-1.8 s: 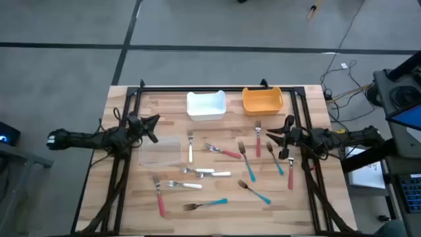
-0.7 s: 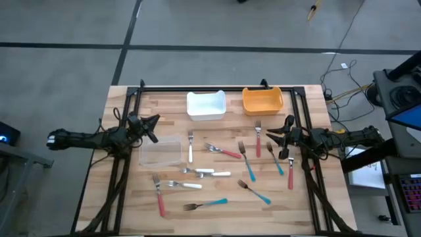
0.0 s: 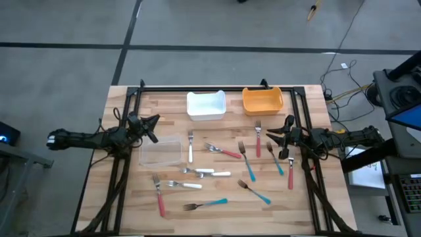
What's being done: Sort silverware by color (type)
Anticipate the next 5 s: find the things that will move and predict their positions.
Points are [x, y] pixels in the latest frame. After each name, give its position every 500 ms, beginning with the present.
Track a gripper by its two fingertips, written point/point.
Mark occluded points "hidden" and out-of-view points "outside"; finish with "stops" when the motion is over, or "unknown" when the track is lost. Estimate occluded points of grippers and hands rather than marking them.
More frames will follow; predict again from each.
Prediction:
robot's left gripper: [159, 116]/[159, 116] [159, 116]/[159, 116] [159, 116]/[159, 116] [159, 116]/[159, 116] [157, 112]/[157, 112] [149, 112]/[149, 112] [151, 109]/[151, 109] stops
robot's right gripper: [264, 136]/[264, 133] [264, 136]/[264, 133] [264, 136]/[264, 133] [264, 136]/[264, 134] [265, 132]/[265, 130] [259, 127]/[260, 125] [248, 127]/[249, 124] [236, 128]/[238, 126] [230, 141]/[230, 139] [227, 150]/[227, 148] [224, 151]/[224, 149]

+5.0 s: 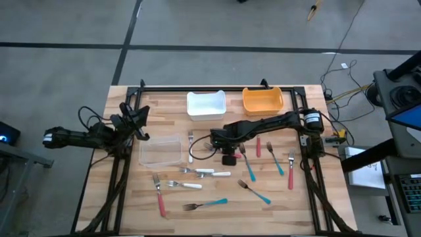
blue-handled fork: [247, 161] [247, 161] [247, 161] [247, 161] [247, 161] [247, 161] [248, 160] [248, 159] [245, 153] hidden hidden
robot's right gripper: [224, 151]/[224, 149] [221, 149]/[221, 147] [219, 146]/[220, 143] [246, 143]/[248, 141] [246, 155]/[248, 153] [242, 160]/[248, 155] [242, 157]/[248, 153] [245, 154]/[246, 154] [241, 149]/[242, 148] [223, 118]/[223, 118] [210, 98]/[210, 97]

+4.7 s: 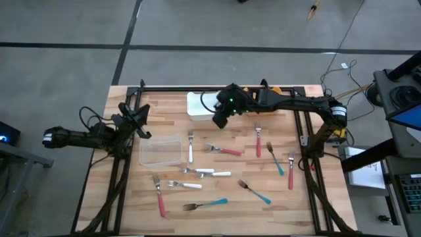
robot's left gripper: [150, 105]/[150, 105] [150, 105]/[150, 105] [150, 106]/[150, 106] [150, 106]/[150, 106] [150, 106]/[150, 106] [150, 106]/[150, 106] [152, 107]/[152, 107] [164, 106]/[164, 106] [179, 95]/[179, 95] [197, 101]/[197, 101] [196, 114]/[196, 114]
robot's right gripper: [215, 108]/[216, 108] [212, 94]/[213, 94] [214, 96]/[214, 95] [213, 96]/[214, 95] [212, 96]/[213, 94] [211, 98]/[214, 94] [224, 114]/[226, 111] [238, 115]/[239, 110] [238, 105]/[240, 102] [242, 97]/[243, 95] [242, 97]/[243, 94]

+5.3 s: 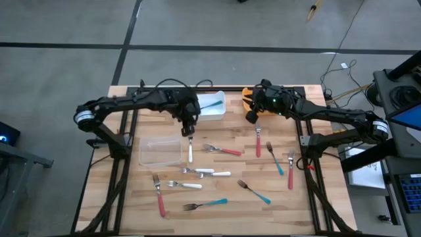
robot's left gripper: [195, 125]/[195, 125] [197, 141]/[197, 141] [198, 148]/[198, 148] [201, 151]/[201, 151] [196, 143]/[196, 143] [191, 137]/[191, 137] [190, 140]/[190, 141] [187, 141]/[190, 144] [189, 144]/[193, 147] [191, 145]/[193, 146] [196, 145]/[196, 145]
robot's right gripper: [243, 99]/[244, 97] [242, 112]/[243, 110] [244, 122]/[245, 119] stops

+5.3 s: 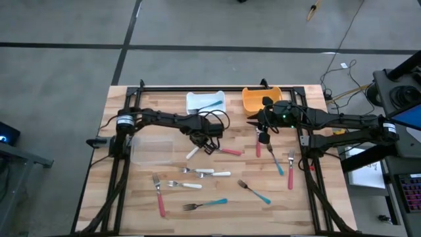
white-handled fork: [199, 147] [199, 147] [199, 147] [199, 147] [199, 147] [199, 147] [200, 147] [200, 146] [193, 141] [175, 142] [157, 144]
robot's left gripper: [199, 142]/[199, 142] [196, 149]/[196, 149] [199, 143]/[199, 143] [197, 148]/[197, 148] [196, 147]/[198, 152] [197, 147]/[200, 154] [197, 146]/[200, 152] [198, 147]/[198, 148] [195, 139]/[195, 140] [191, 135]/[191, 136] [155, 137]/[155, 138]

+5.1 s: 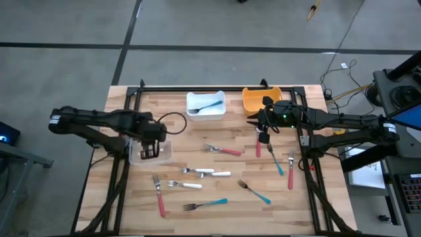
robot's left gripper: [153, 139]/[153, 139] [153, 141]/[153, 141] [175, 141]/[175, 141] [196, 135]/[196, 135] [198, 107]/[198, 107] [189, 85]/[189, 85] [177, 73]/[177, 73] [165, 53]/[165, 53] [161, 42]/[161, 42] [166, 44]/[166, 44] [171, 46]/[171, 46]
robot's right gripper: [246, 122]/[247, 119] [246, 122]/[247, 119] [246, 121]/[246, 118] [248, 123]/[249, 121] [247, 119]/[249, 118] [256, 119]/[258, 118] [264, 135]/[266, 134] [269, 150]/[273, 148] [263, 144]/[270, 141] [256, 133]/[263, 132] [256, 137]/[260, 136]

